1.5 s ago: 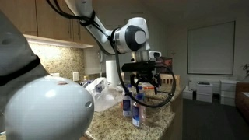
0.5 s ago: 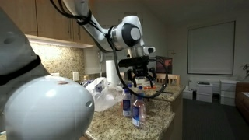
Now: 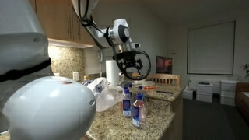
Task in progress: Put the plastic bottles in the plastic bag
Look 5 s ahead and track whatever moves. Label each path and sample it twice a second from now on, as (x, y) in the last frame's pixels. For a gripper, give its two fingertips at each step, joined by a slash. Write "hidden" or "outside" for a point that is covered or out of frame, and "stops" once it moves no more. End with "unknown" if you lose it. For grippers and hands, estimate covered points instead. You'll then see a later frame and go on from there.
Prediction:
clear plastic bottle with blue cap: (130, 95) (130, 95) (130, 95) (130, 95) (130, 95) (130, 95) (130, 95) (130, 92) (130, 88) (129, 84) (122, 81)
gripper: (139, 75)/(128, 76) (137, 84)/(126, 84) (132, 84)/(122, 84) (134, 86)/(127, 85) (132, 87)/(130, 87) (133, 83)/(131, 83) (134, 85)/(127, 85) (134, 88)/(128, 88) (132, 87)/(129, 86) (135, 76)/(131, 75) (131, 70)/(127, 68)

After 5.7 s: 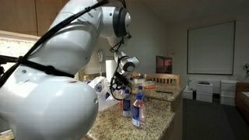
clear plastic bottle with blue cap: (109, 93) (103, 97) stops
clear plastic bottle with blue cap: (123, 99) (121, 97) (120, 97) (120, 97) (120, 97) (121, 95) (121, 91) (122, 87) (117, 89) (110, 93) (104, 97)
gripper: (113, 92)/(110, 89) (112, 92)/(108, 88) (120, 80)/(111, 76) (127, 77)/(117, 76) (127, 86)/(117, 86) (126, 90)/(119, 90) (126, 87)/(122, 87) (126, 79)/(122, 79) (120, 75)/(116, 74) (109, 89)/(106, 87) (109, 91)/(103, 88)

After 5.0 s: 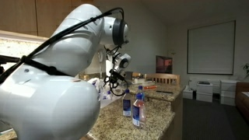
clear plastic bottle with blue cap: (101, 97) (99, 97) (99, 97) (99, 97) (99, 97) (99, 97) hidden hidden hidden hidden (96, 100)
clear plastic bottle with blue cap: (104, 97) (103, 98) (103, 98) (103, 98) (103, 98) (103, 98) (103, 98) (102, 99) (101, 99) (98, 100) (98, 100)
clear plastic bottle with blue cap: (140, 99) (140, 99) (140, 99) (140, 99) (142, 99) (141, 92) (130, 90) (115, 93) (103, 95) (99, 97) (100, 97)
white plastic bag: (101, 94) (101, 93) (101, 93) (101, 93) (101, 93) (101, 93) (100, 94) (98, 94) (95, 94) (92, 95) (92, 95)
gripper: (109, 91)/(103, 88) (128, 77)/(119, 74) (141, 77)/(130, 77) (146, 87)/(136, 87) (145, 89)/(141, 89) (144, 84)/(141, 84) (136, 70)/(133, 69) (119, 77)/(116, 75) (108, 91)/(106, 89) (110, 92)/(108, 90) (125, 82)/(123, 80)

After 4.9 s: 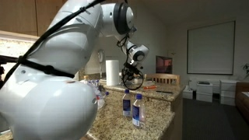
clear plastic bottle with blue cap: (127, 104) (127, 104) (128, 104) (130, 104) (132, 104) (134, 105) (135, 108) (136, 110) stops
gripper: (124, 83)/(122, 81) (131, 82)/(126, 81) (123, 82)/(114, 80) (118, 89)/(110, 86) (114, 88)/(106, 85) (123, 83)/(115, 82) (128, 78)/(120, 79) (132, 76)/(124, 78) (141, 84)/(133, 84) (137, 98)/(132, 94) (141, 98)/(139, 96)

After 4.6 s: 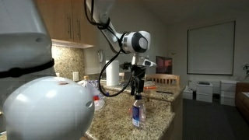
clear plastic bottle with blue cap: (139, 112) (140, 111) (142, 107) (144, 96) (140, 76) (126, 79) (109, 86) (102, 88) (97, 89) (96, 90) (116, 106)
gripper: (137, 99)/(133, 95) (142, 98)/(140, 95) (143, 97)/(142, 95) (146, 81)/(144, 80) (143, 65)/(141, 63) (129, 74)/(127, 72) (117, 79)/(115, 77) (106, 91)/(105, 88) (97, 93)/(96, 90) (102, 92)/(100, 88) (106, 88)/(104, 84)

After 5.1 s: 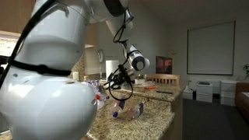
clear plastic bottle with blue cap: (119, 108) (123, 111) stops
gripper: (106, 89)/(104, 85) (110, 98)/(106, 92) (113, 93)/(106, 88) (117, 90)/(109, 86) (115, 91)/(108, 86) (109, 98)/(105, 91) (102, 97)/(100, 89) (102, 103)/(102, 94) (102, 101)/(102, 95) (104, 98)/(103, 94) (100, 94)/(98, 89)

